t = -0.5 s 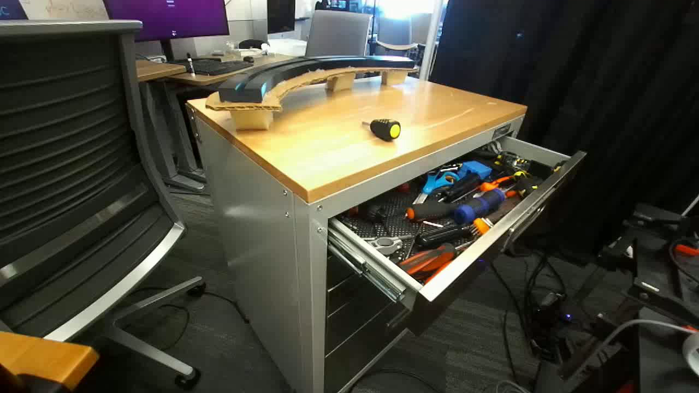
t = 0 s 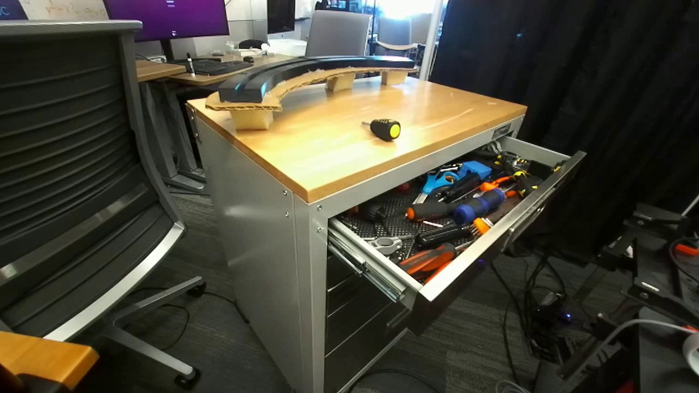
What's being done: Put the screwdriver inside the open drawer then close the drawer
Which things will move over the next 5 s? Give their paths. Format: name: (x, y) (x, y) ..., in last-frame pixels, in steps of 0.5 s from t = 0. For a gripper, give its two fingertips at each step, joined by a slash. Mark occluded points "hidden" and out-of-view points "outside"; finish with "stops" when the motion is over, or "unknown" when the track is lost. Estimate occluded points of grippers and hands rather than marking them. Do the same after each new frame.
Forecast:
gripper: (687, 23)/outside (687, 25)/outside (680, 21)/(697, 28) (637, 43)/(646, 60) (570, 94)/(568, 117) (567, 97)/(563, 118) (488, 83)/(471, 98) (434, 85)/(406, 103) (408, 109)/(377, 128) (401, 117)/(370, 134) (392, 104)/(365, 118)

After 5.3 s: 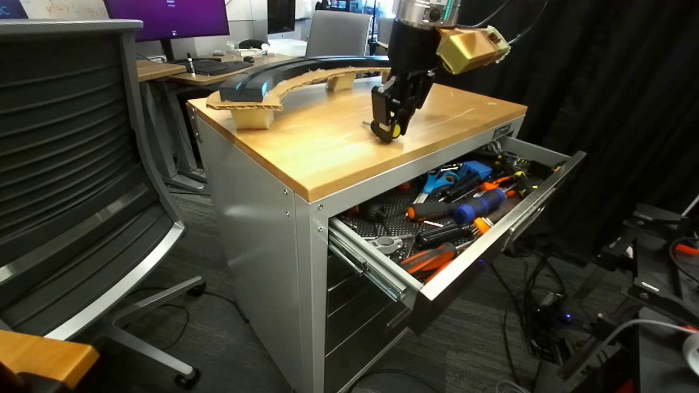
black and yellow stubby screwdriver: (383, 129) (389, 127) (430, 130) (442, 172) (454, 214) (459, 230) (445, 223) (416, 205) hidden hidden hidden
black-fronted tool drawer: (454, 215) (454, 215) (454, 215) (454, 215) (454, 215) (454, 215) (442, 210) (416, 197) (393, 185) (382, 180) (380, 179)
gripper: (398, 133)/(385, 141) (403, 132)/(393, 139) (450, 132)/(448, 141) (461, 167)/(462, 181) (493, 170)/(497, 198) (549, 209)/(545, 229) (511, 236)/(510, 238) (464, 224)/(462, 227) (416, 212)/(414, 216) (385, 202)/(383, 206) (433, 203)/(425, 223)

